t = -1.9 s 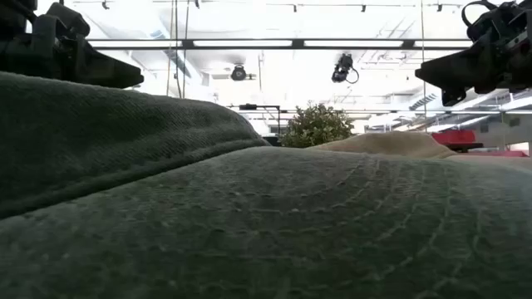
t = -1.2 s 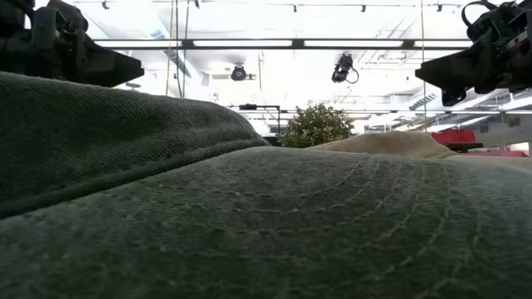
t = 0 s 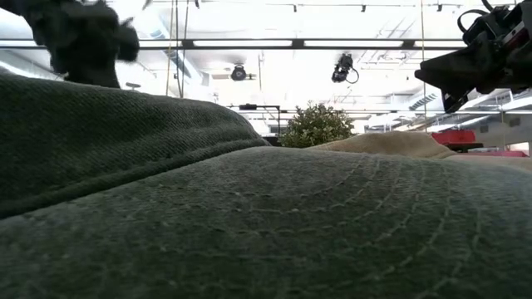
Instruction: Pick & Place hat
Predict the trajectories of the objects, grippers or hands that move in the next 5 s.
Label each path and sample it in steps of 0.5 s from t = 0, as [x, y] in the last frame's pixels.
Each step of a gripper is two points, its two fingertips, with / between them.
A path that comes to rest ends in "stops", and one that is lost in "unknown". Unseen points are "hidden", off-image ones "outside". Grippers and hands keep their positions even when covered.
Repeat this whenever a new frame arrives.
robot's left gripper: [120, 126]/[123, 117] [114, 163]/[121, 158] [131, 163]/[131, 162] [186, 56]/[186, 56] [192, 84]/[193, 84] [185, 127]/[186, 127] [174, 144]/[176, 143] [194, 124]/[202, 122] [220, 91]/[225, 89] [212, 61]/[216, 57] [206, 58]/[209, 54]
robot's right gripper: [420, 67]/[415, 74] [420, 67]/[415, 74] [420, 67]/[415, 74] [420, 67]/[415, 74] [420, 67]/[415, 74] [420, 67]/[415, 74] [420, 67]/[415, 74] [420, 67]/[415, 74] [425, 40]/[418, 49] [418, 23]/[408, 36] [380, 4]/[369, 19]

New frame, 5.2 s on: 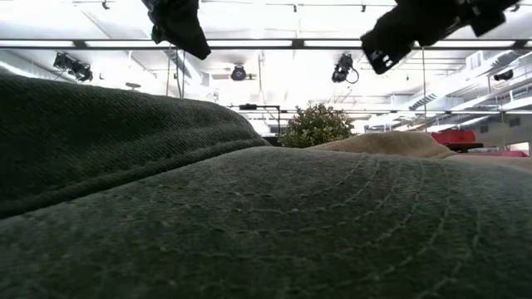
tan visor hat: [407, 166] [403, 166] [399, 166] [377, 152] [301, 97] [283, 94] [265, 92] [240, 91] [191, 97] [162, 106] hidden
robot's left gripper: [206, 58]/[209, 54] [206, 58]/[209, 54] [206, 58]/[210, 54] [213, 44]/[216, 36] [223, 14]/[221, 6] [250, 49]/[248, 45] [255, 71]/[252, 68] [250, 82]/[250, 82] [202, 80]/[202, 80] [178, 111]/[179, 111] [188, 140]/[189, 139]
robot's right gripper: [380, 27]/[364, 43] [455, 102]/[420, 119] [439, 147]/[390, 157] [391, 128]/[388, 128] [296, 69]/[296, 69] [272, 66]/[272, 66] [267, 59]/[267, 59] [275, 74]/[269, 72] [296, 94]/[287, 87] [306, 100]/[296, 94] [306, 98]/[296, 94]

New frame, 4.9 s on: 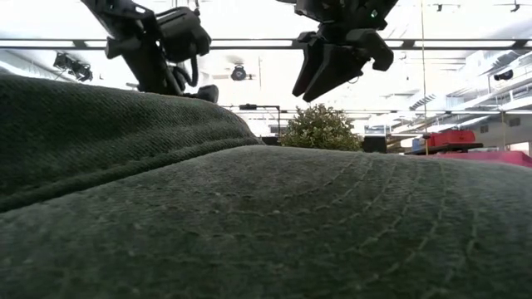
tan visor hat: hidden hidden hidden hidden hidden hidden hidden hidden [183, 115] [202, 92] [168, 101]
robot's left gripper: [189, 135]/[190, 135] [194, 132]/[203, 130] [186, 68]/[191, 62] [38, 16]/outside outside outside outside [112, 92]/[113, 92] [176, 83]/[176, 82] [202, 73]/[203, 73] [185, 94]/[185, 94]
robot's right gripper: [306, 98]/[296, 94] [307, 98]/[296, 94] [308, 96]/[296, 93] [308, 95]/[297, 94] [308, 94]/[296, 93] [312, 89]/[296, 89] [312, 89]/[295, 88] [312, 89]/[295, 88] [327, 92]/[307, 91] [344, 88]/[321, 90] [344, 87]/[321, 89]

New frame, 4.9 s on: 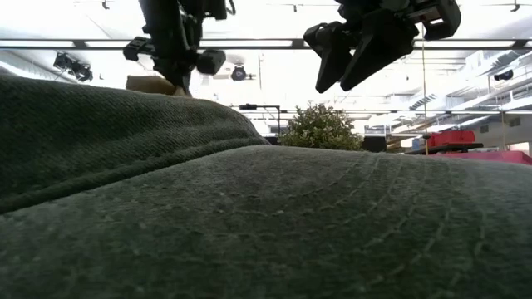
dark green visor hat: hidden hidden hidden hidden hidden hidden hidden hidden [413, 112] [411, 137] hidden
robot's left gripper: [185, 92]/[186, 92] [189, 122]/[189, 122] [178, 160]/[179, 160] [179, 168]/[180, 169] [179, 131]/[188, 135] [204, 91]/[213, 93] [205, 91]/[214, 94] stops
robot's right gripper: [344, 87]/[321, 89] [344, 87]/[321, 89] [344, 87]/[321, 89] [357, 109]/[332, 110] [365, 124]/[344, 118] [301, 126]/[289, 122] [301, 180]/[292, 176] [310, 140]/[309, 140] [374, 79]/[374, 79] [405, 138]/[405, 138] [413, 167]/[413, 167]

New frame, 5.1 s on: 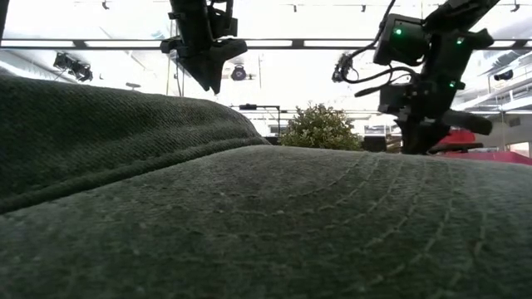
dark green visor hat: hidden hidden hidden hidden hidden [474, 54] [428, 115] [426, 150] stops
robot's left gripper: [208, 90]/[217, 93] [208, 90]/[217, 93] [208, 90]/[217, 93] [213, 89]/[222, 91] [213, 89]/[222, 91] [213, 89]/[222, 91] [213, 89]/[222, 91] [213, 89]/[222, 91] [213, 90]/[222, 92] [217, 73]/[224, 69] [185, 27]/[197, 6]
robot's right gripper: [405, 165]/[404, 164] [392, 138]/[382, 133] outside/[512, 47] outside outside [509, 34]/[508, 34] [440, 108]/[440, 108] [445, 143]/[440, 142] [445, 137]/[431, 133] [417, 96]/[403, 96] [410, 88]/[396, 88]

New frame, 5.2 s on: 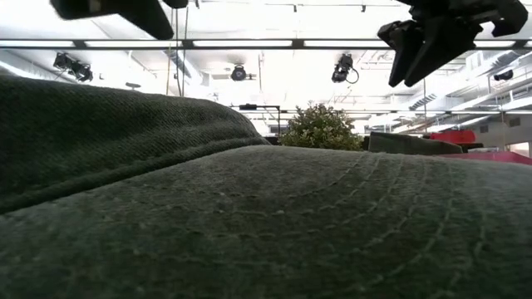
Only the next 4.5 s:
dark green visor hat: [238, 195] [240, 198] [243, 200] [271, 181] [376, 106] [378, 134] [371, 141] [457, 96] [454, 91] [440, 129]
robot's left gripper: [173, 36]/[184, 5] [198, 113]/[218, 74] [192, 138]/[232, 76] [307, 118]/[311, 115] [396, 61]/[398, 60] [387, 79]/[389, 78] [381, 86]/[391, 80] [348, 83]/[369, 79] [345, 84]/[365, 81] [343, 87]/[362, 84]
robot's right gripper: [406, 85]/[391, 85] [408, 70]/[390, 74] [421, 81]/[397, 85] [433, 18]/[399, 28] [423, 31]/[368, 42] [404, 112]/[367, 114] [415, 131]/[412, 131] [508, 68]/[505, 68] [489, 78]/[488, 78] [481, 143]/[477, 143]

